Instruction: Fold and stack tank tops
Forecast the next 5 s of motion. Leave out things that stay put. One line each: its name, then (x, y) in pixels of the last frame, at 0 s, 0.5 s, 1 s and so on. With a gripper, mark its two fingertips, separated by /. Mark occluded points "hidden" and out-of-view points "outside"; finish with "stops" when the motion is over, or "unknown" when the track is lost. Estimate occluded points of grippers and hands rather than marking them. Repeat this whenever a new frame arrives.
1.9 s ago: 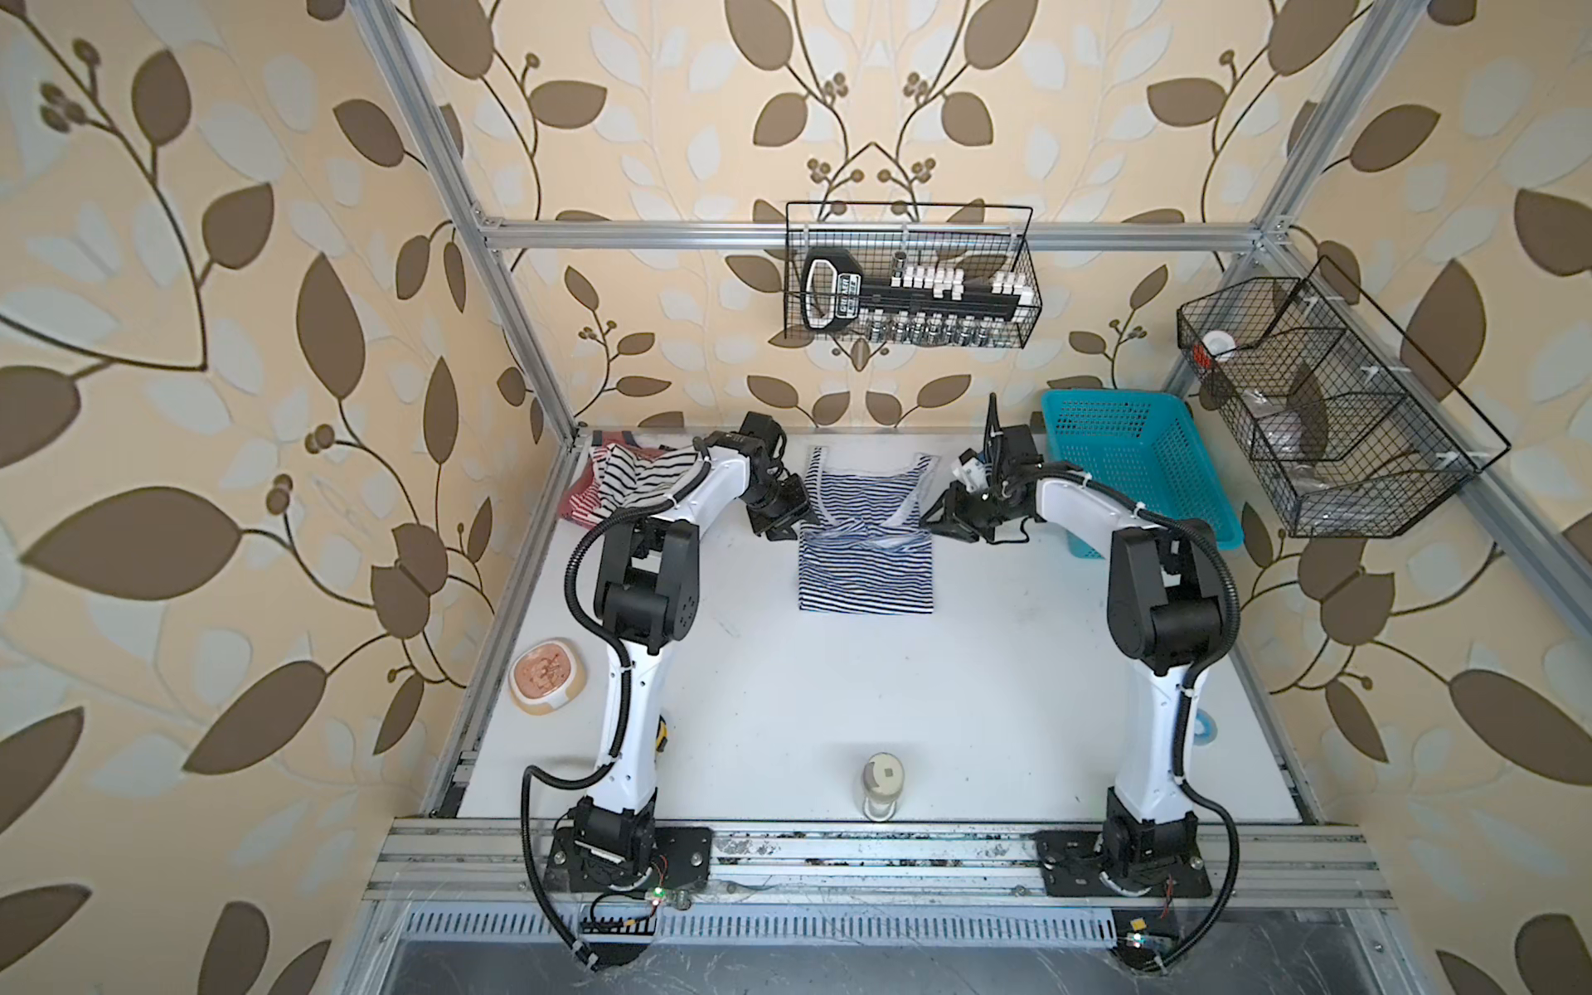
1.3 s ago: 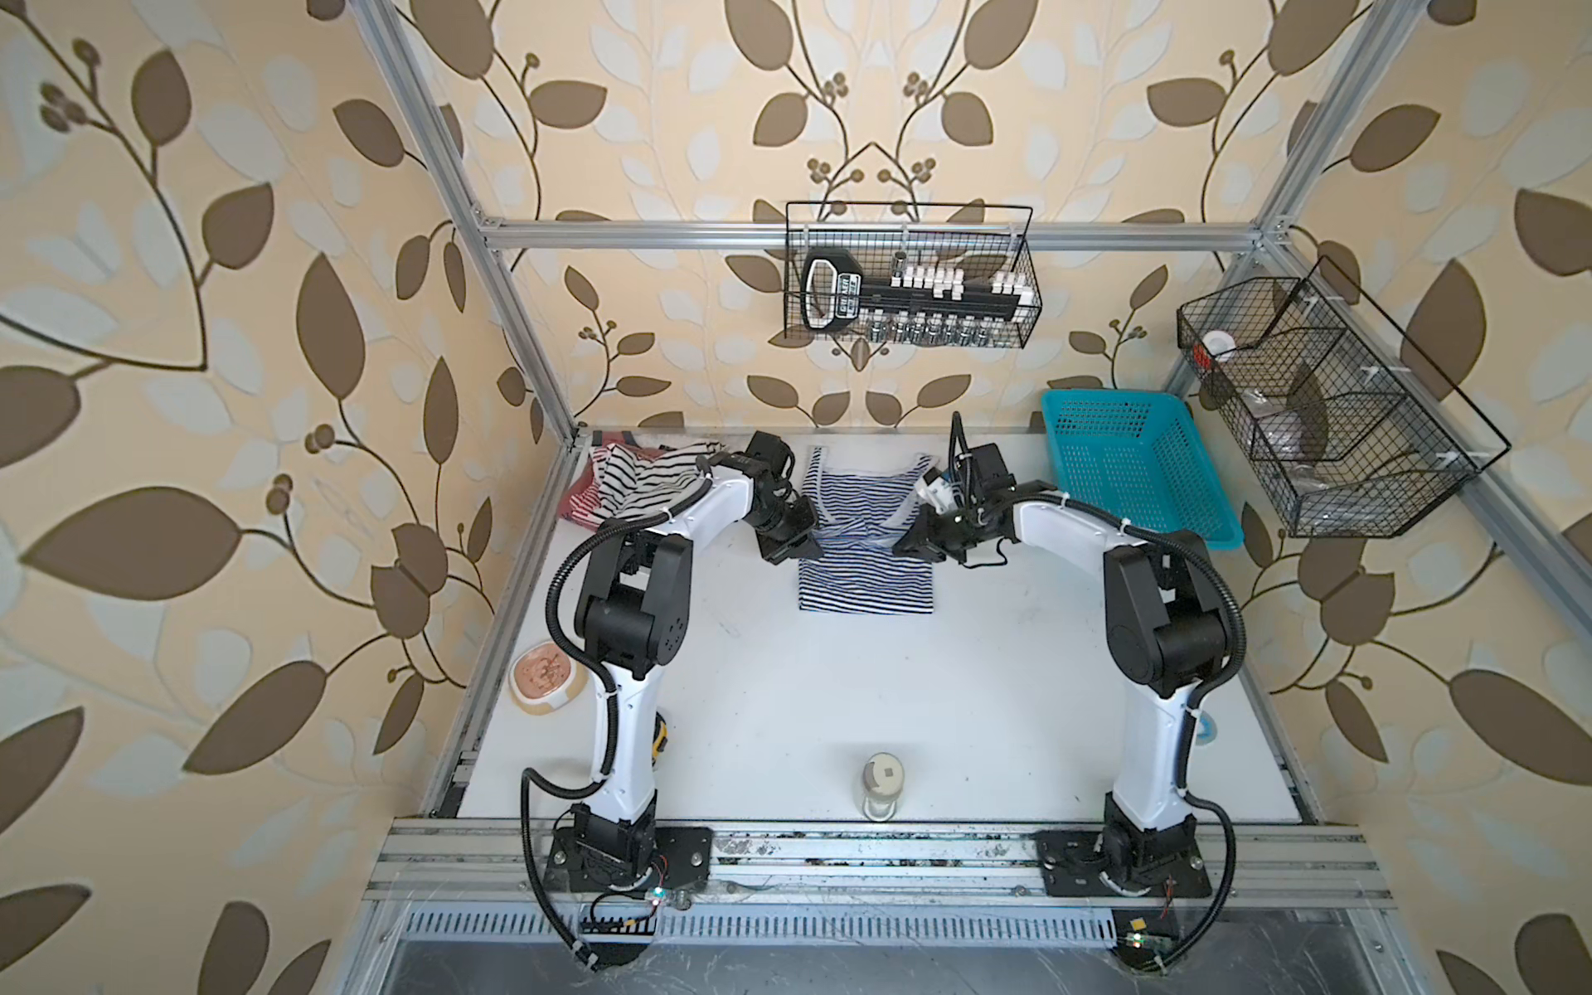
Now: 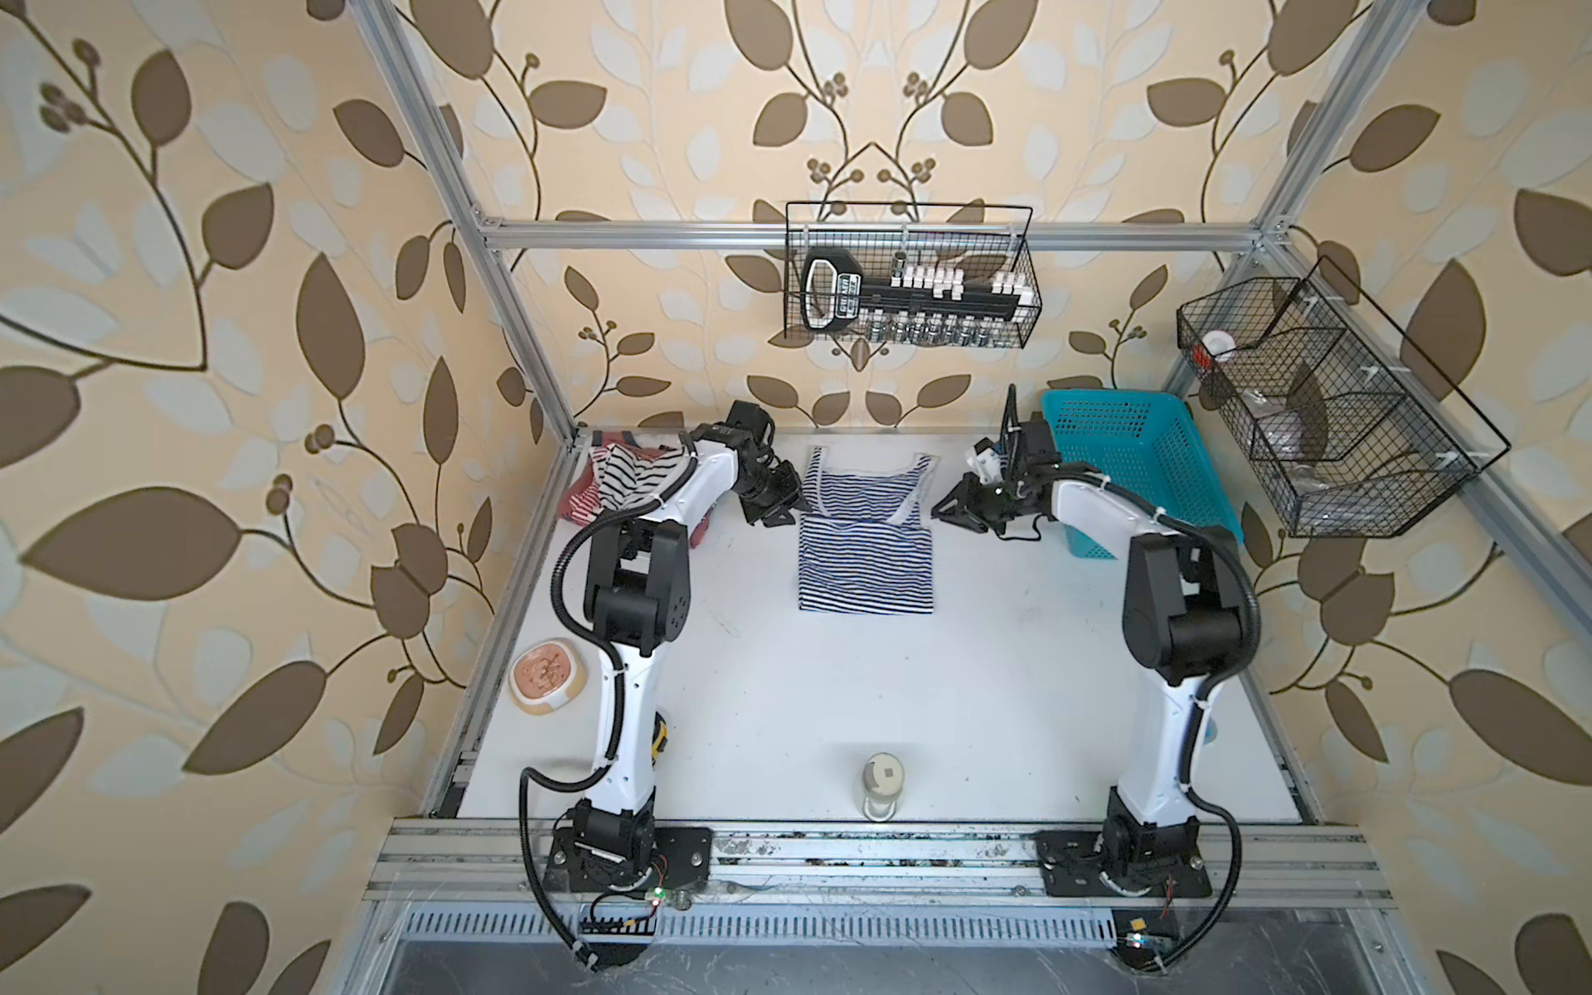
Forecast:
blue and white striped tank top: (866, 542) (866, 542) (868, 544) (864, 565) (868, 583) (869, 583) (867, 576) (864, 569) stops
robot's left gripper: (799, 519)/(813, 509) (789, 601)/(813, 588) (805, 608)/(816, 602) (806, 624)/(807, 624) (808, 639)/(809, 638) (807, 603)/(808, 603) (806, 542)/(807, 541) (815, 514)/(815, 514) (802, 516)/(818, 504) (781, 507)/(797, 497) (816, 528)/(822, 524)
robot's right gripper: (932, 512)/(939, 516) (928, 599)/(941, 604) (918, 610)/(925, 612) (918, 625)/(918, 625) (929, 641)/(929, 641) (935, 608)/(936, 608) (919, 547)/(919, 547) (918, 531)/(919, 531) (920, 509)/(930, 516) (931, 508)/(933, 509) (900, 539)/(901, 540)

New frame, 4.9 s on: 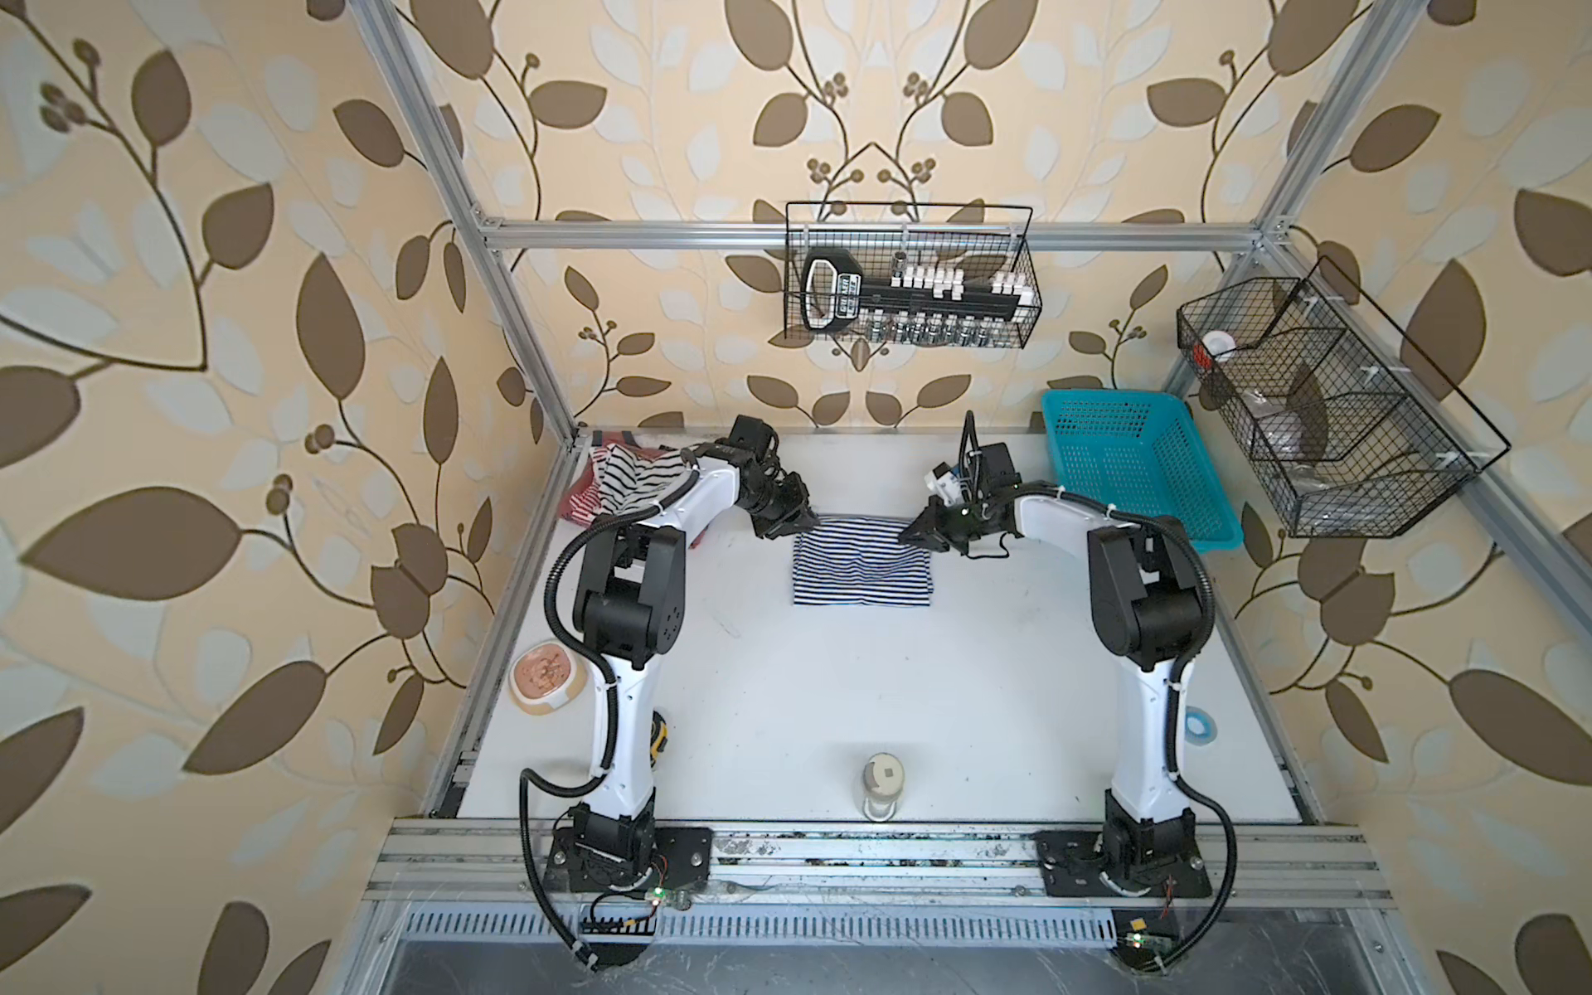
blue and white striped tank top: (861, 560) (863, 550) (863, 547) (864, 545) (878, 547) (892, 548) (905, 550) (854, 542) (813, 528) (793, 513) (743, 484)
robot's left gripper: (812, 525)/(817, 521) (825, 520)/(830, 516) (802, 510)/(829, 492) (775, 541)/(811, 526) (789, 546)/(823, 529) (833, 538)/(858, 527) (855, 538)/(856, 537) (805, 535)/(806, 535) (764, 494)/(764, 494) (757, 479)/(758, 479) (714, 443)/(715, 443)
robot's right gripper: (901, 536)/(901, 536) (902, 523)/(902, 523) (907, 517)/(912, 523) (930, 542)/(939, 549) (944, 552)/(953, 559) (949, 552)/(958, 558) (976, 559)/(985, 567) (987, 565)/(996, 572) (986, 565)/(995, 572) stops

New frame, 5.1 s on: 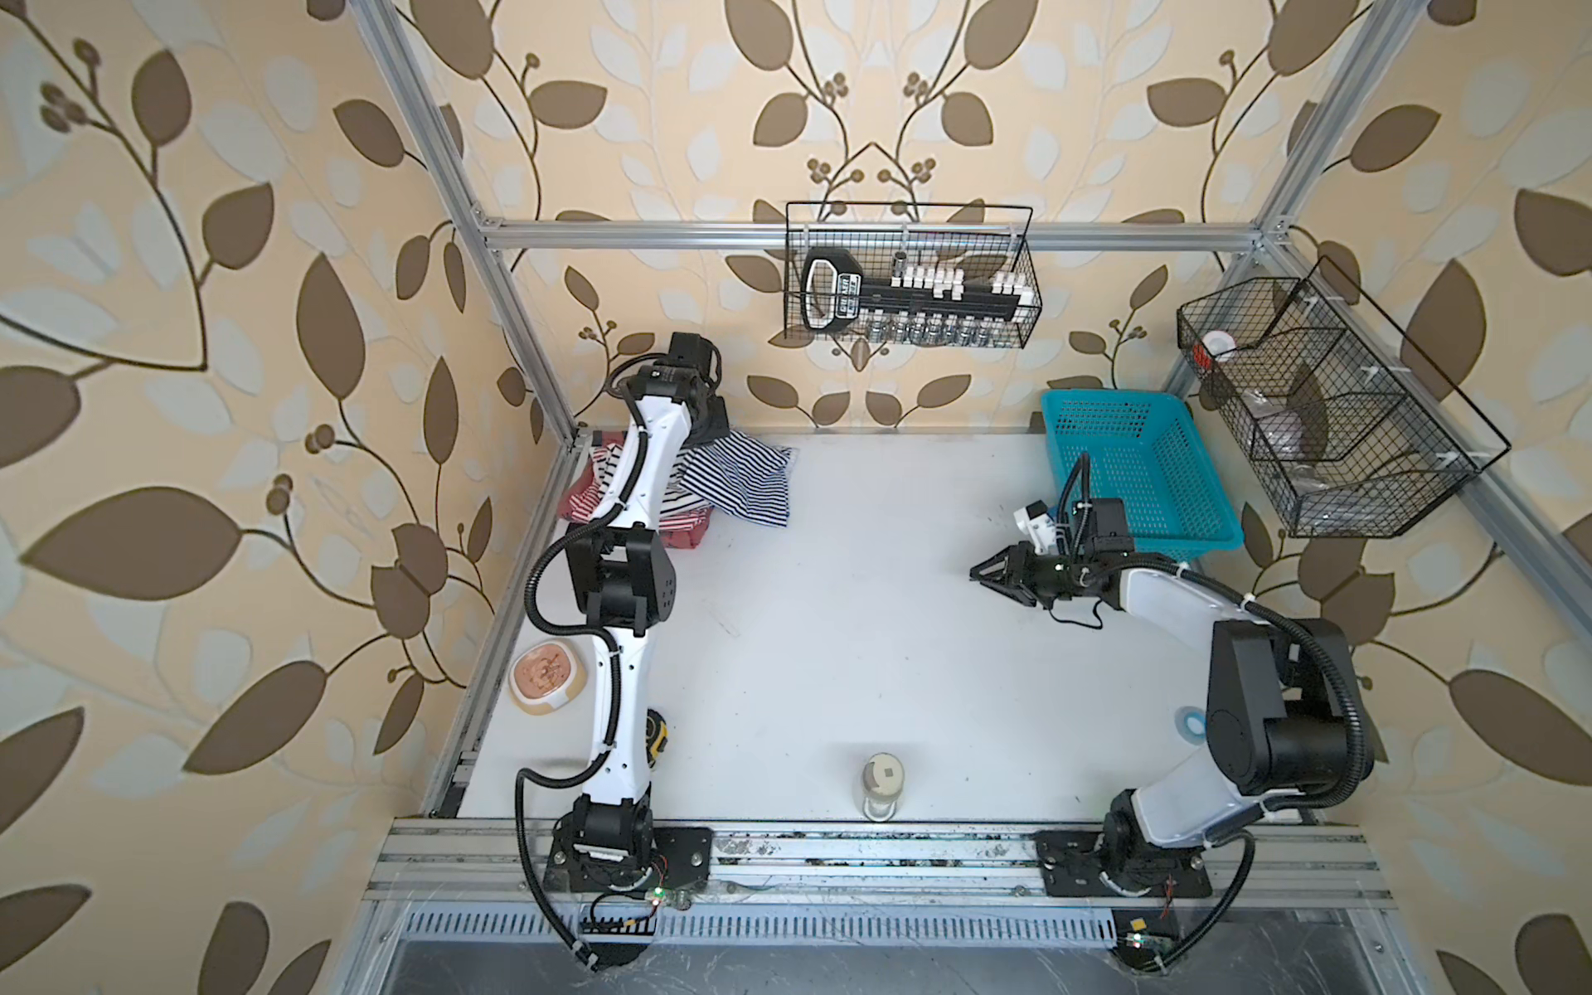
blue and white striped tank top: (731, 478) (696, 476) (669, 469) (671, 468) (672, 468) stops
robot's left gripper: (701, 436)/(702, 436) (628, 417)/(629, 417) (627, 489)/(628, 489) (616, 488)/(648, 473) (613, 502)/(643, 476) (630, 509)/(642, 495) (624, 470)/(636, 459) (627, 502)/(648, 484) (637, 515)/(650, 504) stops
robot's right gripper: (972, 573)/(980, 580) (952, 579)/(960, 586) (941, 581)/(949, 588) (926, 582)/(935, 588) (911, 563)/(919, 568) stops

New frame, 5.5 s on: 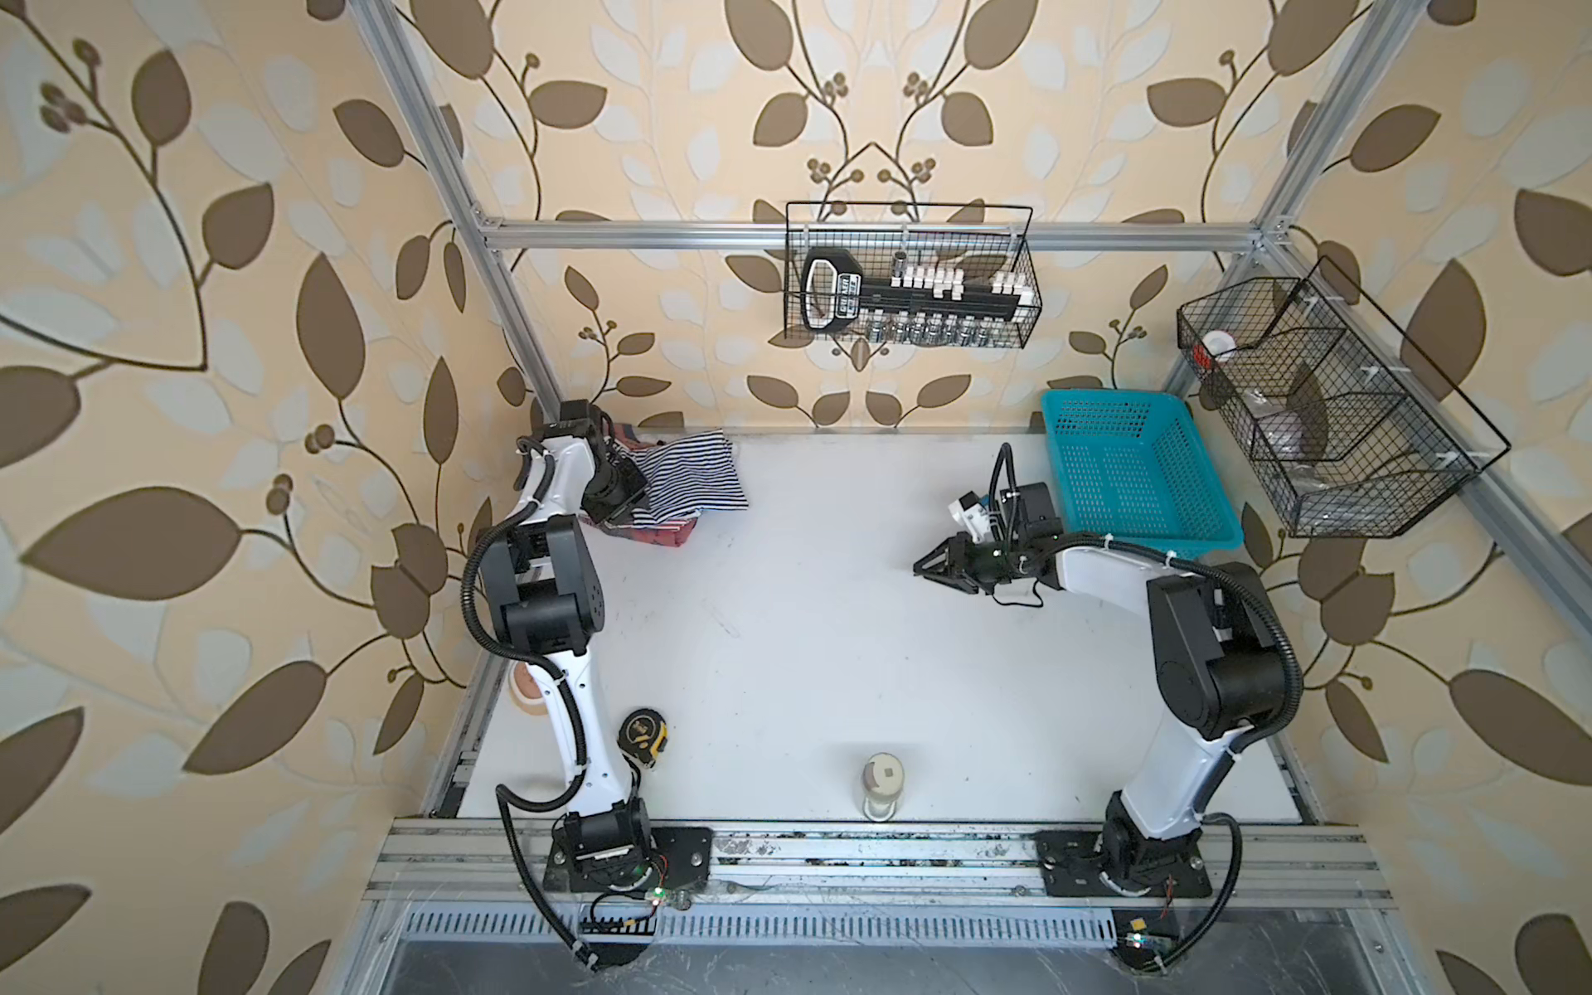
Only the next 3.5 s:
robot's left gripper: (636, 516)/(647, 507) (636, 473)/(637, 472) (637, 441)/(638, 441) (625, 512)/(626, 512) (598, 522)/(642, 499) (570, 479)/(624, 447) (618, 574)/(680, 558) (615, 601)/(675, 587)
robot's right gripper: (915, 568)/(923, 574) (915, 571)/(923, 576) (915, 571)/(923, 577) (915, 572)/(924, 578) (915, 573)/(924, 579) (953, 557)/(963, 563) (1044, 563)/(1096, 570) (1048, 580)/(1105, 585)

